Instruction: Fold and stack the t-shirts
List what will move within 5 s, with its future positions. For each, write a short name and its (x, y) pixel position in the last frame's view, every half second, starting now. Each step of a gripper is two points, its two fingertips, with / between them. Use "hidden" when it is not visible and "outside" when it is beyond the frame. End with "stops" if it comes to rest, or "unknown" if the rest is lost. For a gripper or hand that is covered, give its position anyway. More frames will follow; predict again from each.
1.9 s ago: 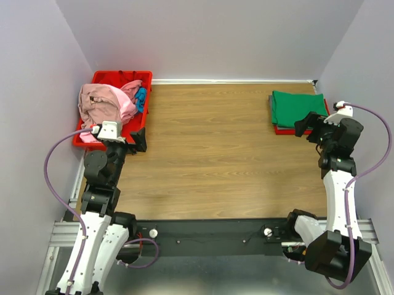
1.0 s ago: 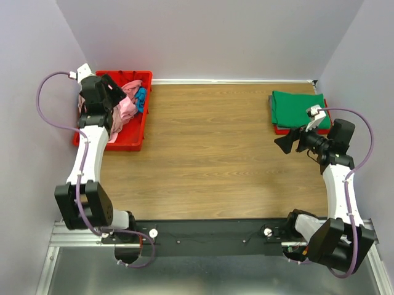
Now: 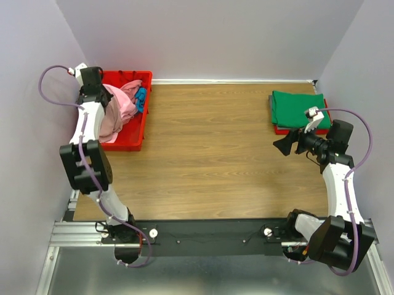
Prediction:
dusty pink t-shirt with pixel print: (102, 111) (126, 95) (164, 93) (201, 140) (224, 165) (229, 170) (229, 170) (229, 170) (229, 170) (228, 168) (238, 137)
robot's left gripper: (103, 98)/(103, 98) (108, 61)/(108, 61) (149, 54)/(149, 54) (197, 105)/(197, 105) (200, 132)/(211, 139) (189, 143)/(202, 148) (192, 144)/(204, 148) (195, 140)/(204, 144) (201, 144)/(207, 148) (202, 141)/(202, 141) (188, 113)/(188, 113)
robot's right gripper: (275, 142)/(290, 136) (275, 142)/(290, 136) (275, 143)/(290, 136) (275, 143)/(290, 136) (271, 147)/(285, 139) (257, 158)/(266, 151) (252, 160)/(262, 156) (251, 161)/(260, 157) (251, 160)/(258, 158) (255, 156)/(255, 156) (285, 102)/(285, 102)

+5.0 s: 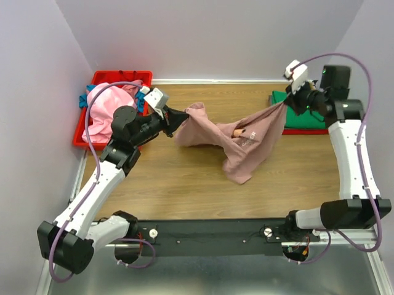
dusty pink t-shirt with pixel print: (238, 137) (241, 124) (249, 135) (239, 144) (229, 152) (219, 167) (219, 167) (219, 167) (218, 161) (230, 107) (234, 169)
robot's left gripper: (188, 113)/(188, 113) (160, 104)/(160, 104) (156, 130)/(156, 130) (142, 111)/(142, 111) (180, 168)/(180, 168) (181, 189)/(184, 197) (183, 152)/(194, 154) (200, 144)/(211, 147) (208, 146)/(208, 146) (199, 97)/(199, 97) (218, 210)/(224, 216)
robot's right gripper: (285, 101)/(285, 101) (321, 63)/(321, 63) (296, 60)/(296, 60) (287, 46)/(287, 46) (276, 90)/(276, 90) (260, 134)/(263, 130) (255, 133)/(261, 130) (266, 139)/(275, 136) (268, 139)/(268, 139) (282, 84)/(282, 84) (277, 158)/(277, 158)

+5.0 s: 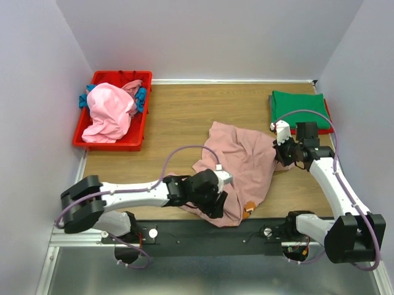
dusty pink t-shirt with pixel print: (234, 174) (231, 175) (231, 175) (231, 174) (228, 170) (226, 136) (221, 153) (225, 160) stops
robot's left gripper: (215, 208)/(223, 215) (204, 168)/(216, 174) (196, 176)/(208, 177) (198, 170)/(202, 169) (198, 159)/(198, 159) (191, 116)/(191, 116) (189, 139)/(189, 139) (187, 176)/(191, 176) (183, 172)/(191, 172) (188, 168)/(188, 168) (185, 155)/(185, 155)
robot's right gripper: (277, 158)/(277, 158) (275, 156)/(275, 156) (273, 156)/(273, 156) (273, 155)/(273, 155) (272, 154)/(272, 154) (281, 112)/(281, 112) (278, 152)/(278, 152) (274, 167)/(278, 163) (269, 163)/(273, 158) (268, 163)/(272, 158) (268, 155)/(274, 149)

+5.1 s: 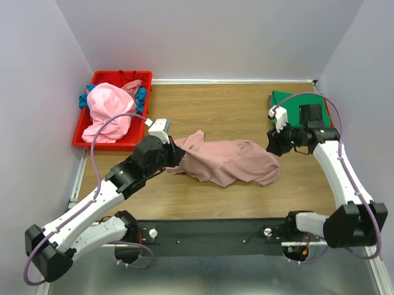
dusty pink t-shirt with pixel print: (224, 160) (223, 160) (223, 160) (216, 125) (231, 109) (242, 142) (234, 169) stops
robot's left gripper: (184, 151)/(184, 151) (177, 152)/(177, 152) (176, 153)/(176, 153) (169, 107)/(169, 107) (107, 31)/(107, 31) (164, 77)/(164, 77) (155, 92)/(169, 90) (197, 174)/(206, 176) (196, 231)/(207, 231) (191, 227)/(201, 223) (198, 219)/(198, 219)
robot's right gripper: (267, 149)/(273, 143) (259, 153)/(264, 148) (259, 160)/(259, 160) (275, 107)/(275, 107) (352, 47)/(352, 47) (293, 77)/(293, 77) (260, 109)/(276, 99) (268, 163)/(282, 151) (268, 168)/(282, 157) (271, 173)/(285, 162) (288, 173)/(303, 166)

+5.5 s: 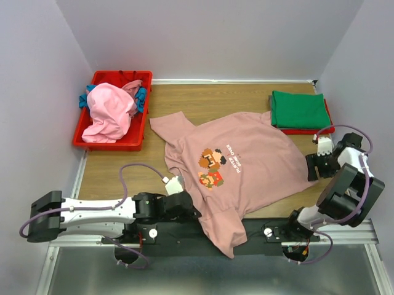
dusty pink t-shirt with pixel print: (235, 168) (218, 138) (202, 107) (199, 104) (217, 143) (223, 168) (225, 178) stops
robot's left gripper: (200, 214)/(200, 214) (195, 209)/(195, 209) (157, 108)/(157, 108) outside (159, 128)/(159, 128) (165, 203)/(167, 203) (163, 155)/(171, 154) (157, 108)/(165, 108) (155, 113)/(160, 115) (154, 121)/(158, 122) (158, 122)/(158, 122)
robot's right gripper: (308, 179)/(324, 176) (309, 179)/(309, 179) (314, 83)/(314, 83) (315, 28)/(315, 28) (312, 120)/(312, 120) (298, 178)/(311, 163) (273, 157)/(281, 150) (265, 148)/(273, 144) stops

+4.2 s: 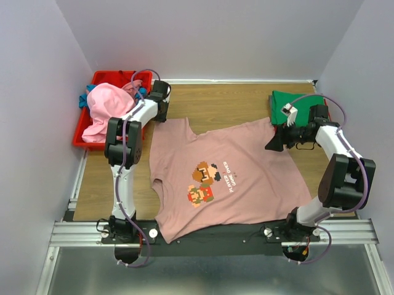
dusty pink t-shirt with pixel print: (225, 178) (225, 178) (225, 178) (225, 178) (219, 176) (216, 175) (215, 175) (202, 135) (192, 101) (205, 151) (218, 189)
robot's left gripper: (154, 120)/(159, 121) (157, 121)/(158, 121) (151, 123)/(151, 123) (142, 129)/(142, 129) (129, 119)/(129, 119) (130, 119)/(130, 119) (131, 118)/(131, 118) (119, 85)/(119, 85) outside outside (142, 91)/(142, 91)
robot's right gripper: (266, 147)/(273, 143) (266, 148)/(274, 143) (267, 148)/(275, 144) (256, 128)/(265, 123) (254, 120)/(262, 116) (243, 114)/(250, 112) (242, 114)/(242, 114) (258, 75)/(258, 75) (372, 17)/(372, 17) outside (279, 96)/(279, 96)

